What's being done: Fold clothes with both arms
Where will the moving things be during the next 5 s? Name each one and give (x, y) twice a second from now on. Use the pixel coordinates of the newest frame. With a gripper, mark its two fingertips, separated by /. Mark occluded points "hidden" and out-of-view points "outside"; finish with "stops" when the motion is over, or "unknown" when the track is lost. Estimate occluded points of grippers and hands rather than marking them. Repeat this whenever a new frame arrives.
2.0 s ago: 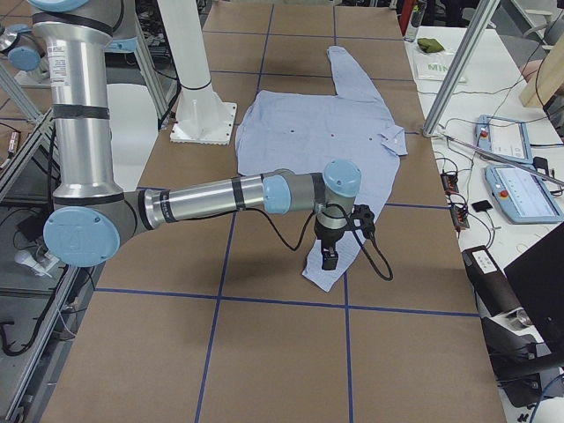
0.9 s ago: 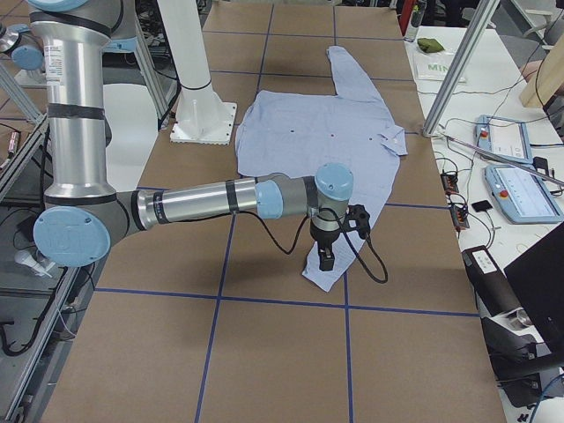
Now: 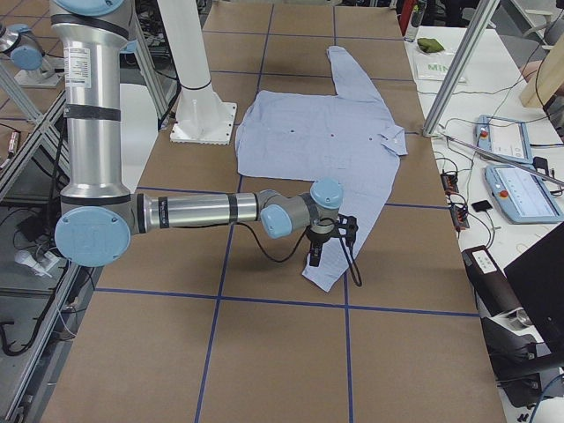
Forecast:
light blue shirt: (324, 148) (324, 148) (324, 148) (324, 148) (324, 148) (324, 148) (324, 144) (323, 140) (323, 136) stops
robot's right gripper: (316, 239)/(314, 263) (314, 249)/(308, 269) (314, 258)/(306, 277) (312, 263)/(305, 279) (311, 265)/(305, 278) (308, 269)/(307, 271) (323, 232)/(322, 232) (348, 167)/(348, 168) (361, 123)/(361, 123) (356, 101)/(356, 101) (351, 97)/(351, 97)

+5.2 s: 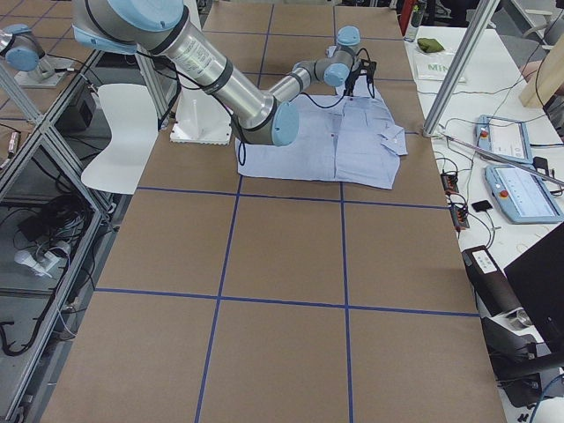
robot's left gripper: outside/(328, 1) outside/(328, 1) outside/(329, 2) (334, 9)/(333, 15) (330, 26)/(331, 32) (327, 40)/(329, 43) (328, 46)/(330, 49) (329, 49)/(329, 50) (338, 47)/(338, 47) (352, 65)/(352, 65) (351, 104)/(351, 104)
robot's right gripper: (350, 96)/(350, 97) (348, 96)/(348, 96) (345, 83)/(342, 92) (345, 89)/(339, 106) (349, 107)/(342, 125) (349, 113)/(342, 131) (349, 116)/(342, 134) (349, 116)/(342, 134) (351, 119)/(345, 138) (358, 148)/(354, 169) (359, 165)/(355, 186)

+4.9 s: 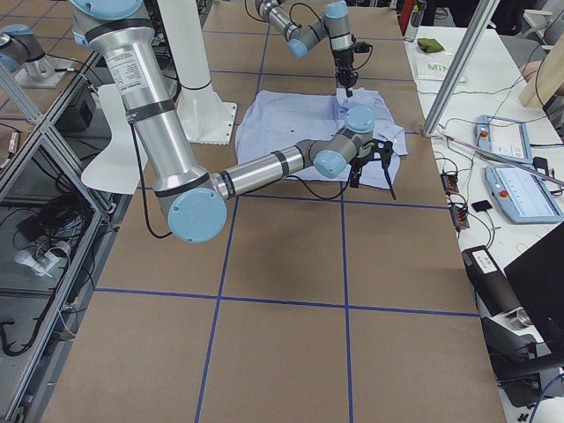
robot's left gripper: (349, 96)/(349, 96) (346, 121)/(346, 121) (337, 123)/(346, 125) (320, 99)/(329, 98) (310, 80)/(314, 80) (309, 79)/(313, 80) (309, 80)/(314, 80) (309, 79)/(314, 80) (309, 80)/(313, 80) (294, 84)/(300, 87) (270, 87)/(275, 93)
robot's right gripper: (359, 163)/(355, 185) (359, 167)/(355, 189) (353, 171)/(349, 193) (324, 162)/(317, 182) (277, 160)/(265, 177) (254, 162)/(240, 176) (247, 165)/(234, 177) (245, 167)/(235, 177) (242, 170)/(240, 173) (241, 166)/(241, 166) (242, 167)/(242, 167)

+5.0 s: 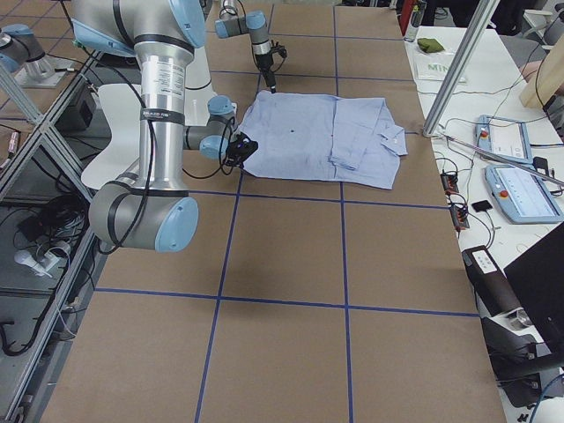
robot's left gripper: (270, 87)/(274, 94) (265, 87)/(268, 94) (262, 89)/(265, 95) (262, 90)/(264, 95) (262, 91)/(265, 95) (263, 92)/(264, 95) (263, 93)/(263, 93) (262, 89)/(262, 89) (257, 77)/(258, 77) (254, 72)/(254, 72) (262, 68)/(262, 68)
robot's right gripper: (242, 167)/(242, 167) (242, 169)/(241, 169) (242, 168)/(242, 168) (242, 168)/(242, 168) (242, 168)/(242, 168) (242, 168)/(242, 168) (242, 169)/(242, 169) (242, 168)/(242, 169) (238, 166)/(238, 166) (237, 155)/(237, 155) (250, 148)/(250, 148)

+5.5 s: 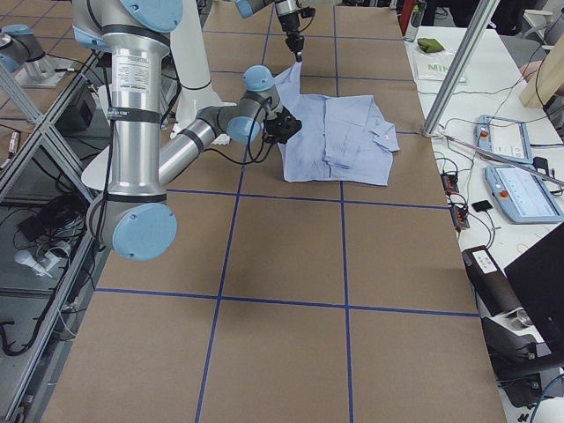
light blue shirt: (332, 135) (340, 136) (347, 137) (350, 138) stops
robot's left gripper: (301, 62)/(301, 62) (331, 50)/(331, 50) (346, 57)/(346, 57) (365, 68)/(365, 68) (376, 80)/(376, 80) (377, 85)/(378, 85) (375, 84)/(380, 86) (375, 81)/(382, 83) (374, 80)/(382, 82) (374, 78)/(381, 81) (371, 75)/(378, 77)
robot's right gripper: (287, 142)/(286, 142) (323, 136)/(323, 137) (348, 136)/(348, 136) (365, 151)/(365, 151) (374, 163)/(374, 163) (376, 168)/(376, 168) (378, 172)/(378, 172) (379, 176)/(379, 176) (380, 179)/(379, 179) (381, 168)/(373, 178) (352, 161)/(337, 177)

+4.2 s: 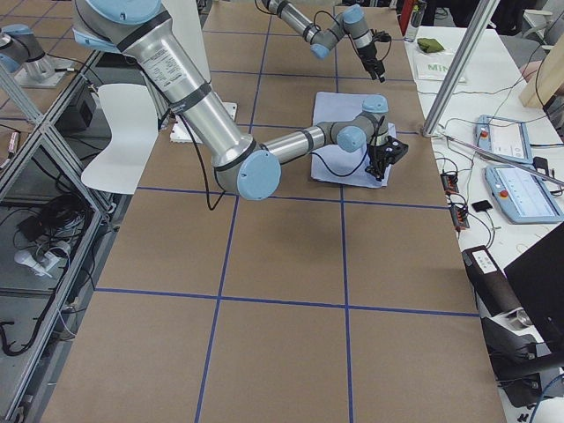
light blue shirt: (352, 140) (352, 140) (352, 140) (352, 140) (352, 140) (352, 140) (352, 140) (320, 147) (292, 153) (284, 156) (275, 159)
robot's left gripper: (374, 80)/(382, 82) (372, 77)/(380, 79) (371, 75)/(378, 77) (370, 74)/(377, 76) (369, 73)/(376, 75) (368, 73)/(375, 75) (367, 73)/(374, 75) (364, 71)/(370, 73) (343, 73)/(350, 74) (311, 84)/(317, 84) (291, 100)/(297, 101)
robot's right gripper: (380, 179)/(380, 180) (376, 164)/(363, 178) (341, 160)/(325, 174) (323, 163)/(307, 176) (321, 170)/(306, 181) (320, 172)/(310, 179) (319, 173)/(319, 173) (285, 159)/(284, 159) (220, 140)/(219, 140) (230, 127)/(218, 135) (295, 129)/(278, 143)

